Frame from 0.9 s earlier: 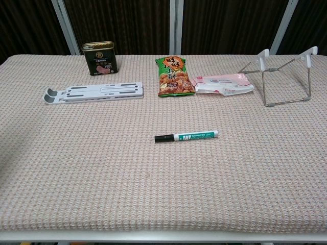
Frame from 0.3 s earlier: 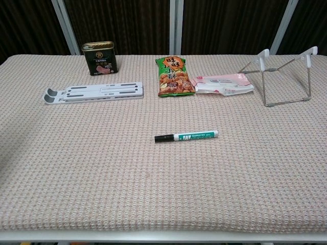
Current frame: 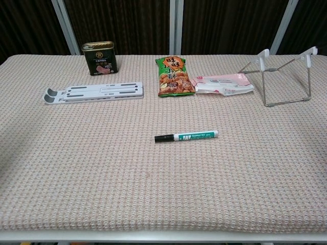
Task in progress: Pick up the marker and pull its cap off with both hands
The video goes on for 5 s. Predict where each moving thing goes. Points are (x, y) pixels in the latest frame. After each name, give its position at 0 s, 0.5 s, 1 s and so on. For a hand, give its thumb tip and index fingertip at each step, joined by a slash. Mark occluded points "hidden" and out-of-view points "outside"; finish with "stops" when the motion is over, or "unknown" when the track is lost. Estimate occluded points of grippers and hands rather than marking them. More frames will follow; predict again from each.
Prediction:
green and white marker: (191, 136) (191, 136) (191, 136) (191, 136) (191, 136) (191, 136) (192, 135) (200, 109) (198, 68) (188, 55) (177, 59)
black marker cap: (164, 138) (164, 138) (164, 138) (164, 138) (164, 138) (164, 138) (166, 138) (172, 111) (169, 68) (160, 53) (149, 56)
left robot hand: outside outside outside outside outside outside outside outside (40, 78)/(43, 35) (73, 56)/(75, 23) (102, 55)/(102, 30)
right robot hand: outside (232, 114)/(219, 93) (218, 132)/(207, 116) (207, 141)/(198, 129) (203, 141)/(195, 130) (202, 140)/(195, 130) (204, 139)/(197, 130) (212, 114)/(205, 104) (212, 75)/(206, 63) (202, 63)/(198, 50) (190, 67)/(187, 54)

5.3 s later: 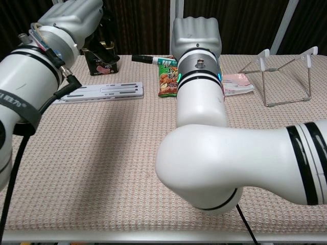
green and white marker: (170, 62) (169, 65) (169, 65) (168, 66) (168, 68) (169, 70) (171, 69) (195, 71) (244, 89) (275, 117) (283, 128)
black marker cap: (142, 59) (141, 62) (141, 61) (141, 63) (140, 65) (142, 67) (135, 66) (100, 66) (68, 80) (54, 107) (63, 127)
left robot hand: (118, 58)/(115, 37) (122, 64)/(117, 44) (126, 68)/(122, 50) (130, 71)/(128, 55) (134, 72)/(132, 59) (135, 72)/(133, 64) (128, 71)/(126, 63) (94, 72)/(91, 62) (62, 86)/(58, 76) (47, 112)/(43, 101) (48, 122)/(45, 101)
right robot hand: (183, 70)/(179, 58) (181, 72)/(178, 60) (181, 72)/(178, 60) (181, 73)/(177, 61) (180, 76)/(177, 64) (182, 77)/(178, 66) (184, 77)/(180, 65) (209, 80)/(204, 66) (257, 98)/(253, 85) (286, 126)/(283, 114) (294, 138)/(289, 115)

